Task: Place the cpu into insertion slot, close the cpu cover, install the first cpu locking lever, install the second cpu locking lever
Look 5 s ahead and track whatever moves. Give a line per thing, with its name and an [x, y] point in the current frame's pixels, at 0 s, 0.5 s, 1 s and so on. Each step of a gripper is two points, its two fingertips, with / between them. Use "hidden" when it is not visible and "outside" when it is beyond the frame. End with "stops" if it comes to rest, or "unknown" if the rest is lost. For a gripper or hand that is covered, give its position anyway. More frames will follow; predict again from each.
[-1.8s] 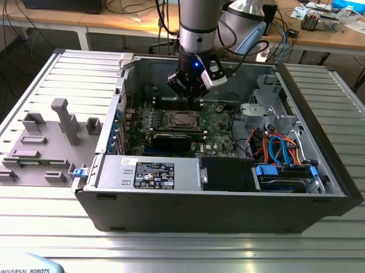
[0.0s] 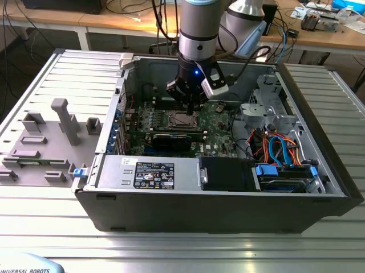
gripper: [190, 114]/[190, 114] [190, 115]/[190, 115] [190, 115]/[190, 115] [190, 115]/[190, 115] [190, 116]/[190, 116] [190, 116]/[190, 116] [190, 117]/[190, 117] [189, 118]/[189, 118] [186, 120]/[186, 120] [185, 122]/[185, 122] [182, 123]/[181, 123]

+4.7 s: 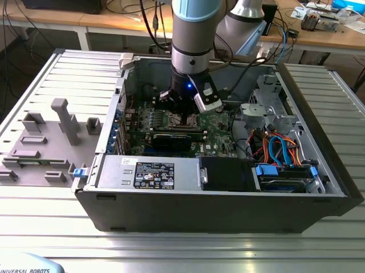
metal cpu locking lever: [179, 121] [179, 122] [179, 123] [179, 124] [179, 125] stops
gripper: [184, 122]/[184, 122] [179, 123]/[179, 123] [178, 125]/[177, 125] [178, 125]/[177, 125] [177, 125]/[177, 125] [177, 126]/[177, 126] [175, 127]/[175, 127] [174, 127]/[173, 127] [170, 128]/[170, 128] stops

